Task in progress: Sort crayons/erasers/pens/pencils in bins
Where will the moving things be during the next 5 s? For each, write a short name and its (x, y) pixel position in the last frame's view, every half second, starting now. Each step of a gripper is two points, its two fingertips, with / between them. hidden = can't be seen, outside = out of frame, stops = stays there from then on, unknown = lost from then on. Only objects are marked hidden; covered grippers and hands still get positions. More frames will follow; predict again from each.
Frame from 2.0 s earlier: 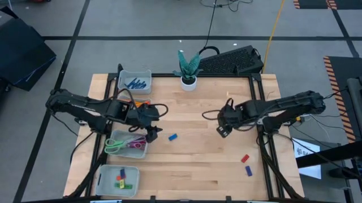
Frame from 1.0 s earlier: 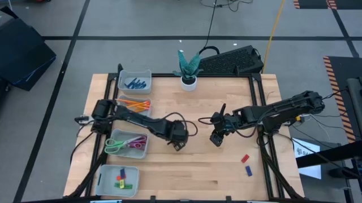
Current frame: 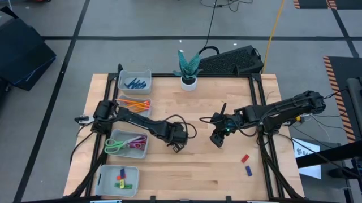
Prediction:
robot's left gripper: (173, 136)/(174, 138) (153, 150)/(154, 152) (116, 179)/(116, 181) (117, 172)/(117, 177) (109, 180)/(107, 193) (147, 162)/(148, 175) (156, 153)/(158, 164) (149, 146)/(152, 154) (173, 159)/(172, 167) (182, 155)/(173, 162) (181, 155)/(175, 159)
robot's right gripper: (209, 138)/(212, 132) (203, 134)/(206, 128) (198, 145)/(199, 137) (194, 167)/(197, 160) (231, 168)/(236, 163) (242, 174)/(249, 170) (244, 171)/(251, 169) (246, 170)/(248, 170) (201, 156)/(202, 155) (184, 154)/(184, 151) (180, 149)/(180, 147)

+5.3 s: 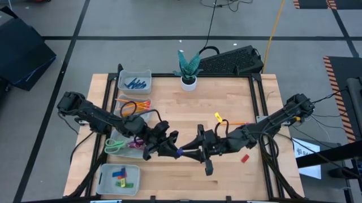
purple eraser: (179, 152) (157, 176) hidden hidden hidden (118, 177) stops
red eraser: (245, 158) (245, 158) (245, 158) hidden hidden hidden hidden (217, 161) (197, 148) hidden hidden
robot's left gripper: (180, 158)/(179, 158) (157, 180)/(157, 180) (119, 186)/(119, 187) (117, 179)/(118, 182) (108, 183)/(111, 191) (132, 165)/(135, 170) (148, 153)/(150, 158) (162, 140)/(164, 148) (167, 130)/(170, 131) (173, 132)/(176, 132) (184, 139)/(188, 139)
robot's right gripper: (180, 150)/(180, 146) (182, 158)/(181, 145) (184, 160)/(184, 148) (205, 160)/(205, 149) (235, 164)/(232, 155) (249, 164)/(244, 156) (244, 159)/(242, 155) (230, 160)/(229, 158) (194, 142)/(194, 139) (189, 145)/(189, 143) (186, 139)/(186, 137)

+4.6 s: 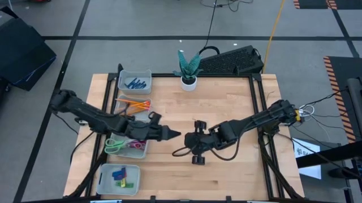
red eraser: hidden hidden hidden hidden (163, 161) hidden hidden (111, 185) stops
orange pencil: hidden hidden hidden hidden hidden hidden (232, 123) (232, 123) (232, 121) (227, 107) (199, 112)
robot's left gripper: (177, 134)/(181, 134) (184, 140)/(188, 139) (186, 138)/(188, 138) (187, 139)/(187, 139) (165, 160)/(165, 160) (117, 179)/(118, 179) (113, 183)/(113, 186) (106, 190)/(109, 198) (148, 155)/(151, 160) (163, 129)/(167, 134) (183, 112)/(184, 120)
robot's right gripper: (188, 145)/(188, 143) (186, 139)/(186, 137) (185, 141)/(186, 139) (185, 145)/(185, 142) (196, 148)/(194, 136) (206, 139)/(207, 129) (224, 129)/(225, 121) (230, 125)/(230, 120) (230, 123)/(230, 123) (218, 122)/(218, 121) (198, 109)/(198, 109)

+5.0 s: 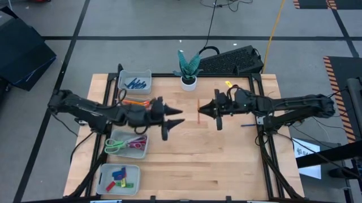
orange pencil: (199, 112) (191, 114) (187, 118) (130, 107) (124, 109) (127, 111) stops
blue crayon: (248, 125) (248, 125) (248, 125) (248, 125) hidden hidden hidden hidden (248, 125) hidden (199, 113)
robot's left gripper: (183, 112)/(184, 120) (195, 109)/(195, 116) (193, 112)/(193, 113) (144, 107)/(145, 108) (135, 106)/(135, 107) (138, 103)/(140, 107) (167, 94)/(169, 101) (167, 97)/(170, 103) (173, 95)/(175, 101) (156, 79)/(160, 84) (165, 91)/(167, 100)
robot's right gripper: (198, 109)/(198, 109) (189, 112)/(189, 111) (189, 115)/(189, 112) (192, 124)/(192, 116) (193, 129)/(194, 121) (220, 140)/(221, 131) (245, 137)/(247, 130) (247, 128)/(249, 122) (248, 127)/(249, 124) (238, 127)/(238, 126) (200, 117)/(200, 117)

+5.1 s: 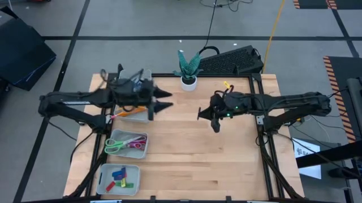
blue crayon: (199, 113) (196, 114) (194, 116) (191, 114) hidden hidden hidden (135, 84) stops
robot's left gripper: (172, 95)/(172, 104) (197, 108)/(197, 115) (199, 112)/(199, 113) (189, 109)/(189, 110) (153, 79)/(154, 79) (136, 78)/(136, 78) (132, 77)/(139, 81) (145, 81)/(146, 84) (139, 87)/(140, 89) (138, 109)/(138, 112) (139, 122)/(138, 124)
robot's right gripper: (198, 115)/(198, 114) (194, 117)/(194, 116) (193, 116)/(193, 116) (193, 120)/(194, 114) (191, 126)/(191, 118) (184, 121)/(186, 115) (185, 108)/(187, 102) (194, 94)/(194, 94) (235, 94)/(235, 93) (236, 121)/(235, 120) (233, 114)/(233, 113)

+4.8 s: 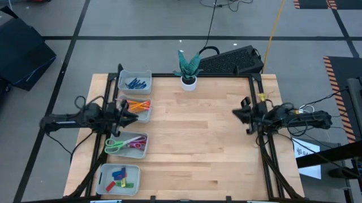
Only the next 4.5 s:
robot's left gripper: (139, 117)/(138, 120) (143, 121)/(142, 123) stops
robot's right gripper: (232, 112)/(232, 111) (227, 116)/(227, 116) stops

